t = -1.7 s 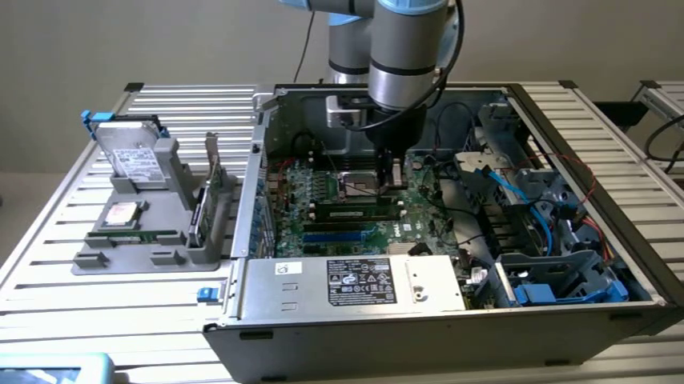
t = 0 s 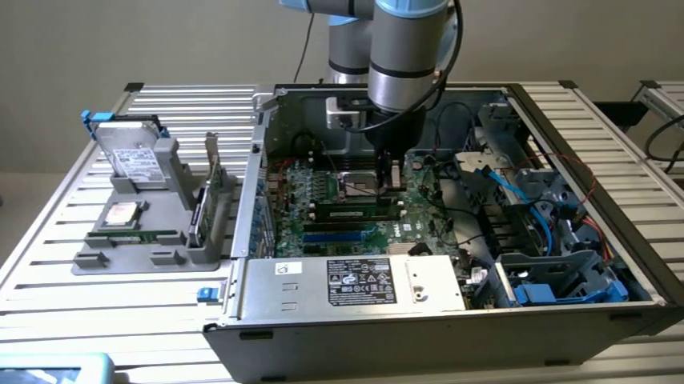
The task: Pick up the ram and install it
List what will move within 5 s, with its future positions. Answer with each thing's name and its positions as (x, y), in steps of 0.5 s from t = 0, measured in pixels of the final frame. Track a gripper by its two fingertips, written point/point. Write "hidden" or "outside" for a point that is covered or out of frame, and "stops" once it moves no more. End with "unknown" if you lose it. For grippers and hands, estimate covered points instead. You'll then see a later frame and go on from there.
gripper: (383, 205)/(383, 205) (383, 205)/(383, 205) (383, 205)/(383, 205) (382, 206)/(383, 206) (382, 206)/(382, 206) (382, 206)/(382, 207) (382, 207)/(382, 207) (382, 207)/(382, 207) (378, 204)/(378, 204) (366, 204)/(366, 205) (355, 205)/(355, 205)

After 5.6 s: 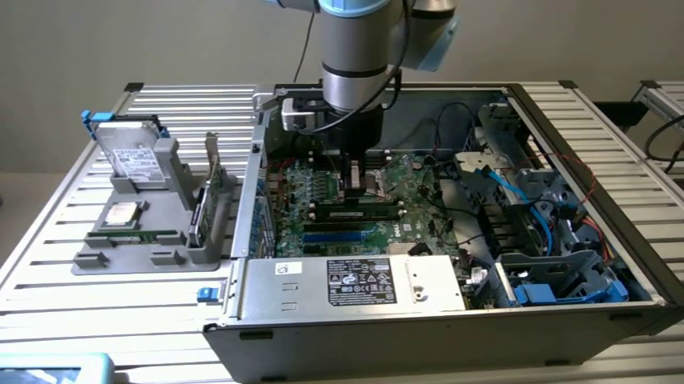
gripper: (351, 205)/(351, 205) (349, 205)/(349, 205) (347, 205)/(347, 206) (348, 207)/(348, 207) (348, 208)/(348, 208) (349, 207)/(349, 208) (351, 204)/(351, 204) (358, 201)/(358, 202) stops

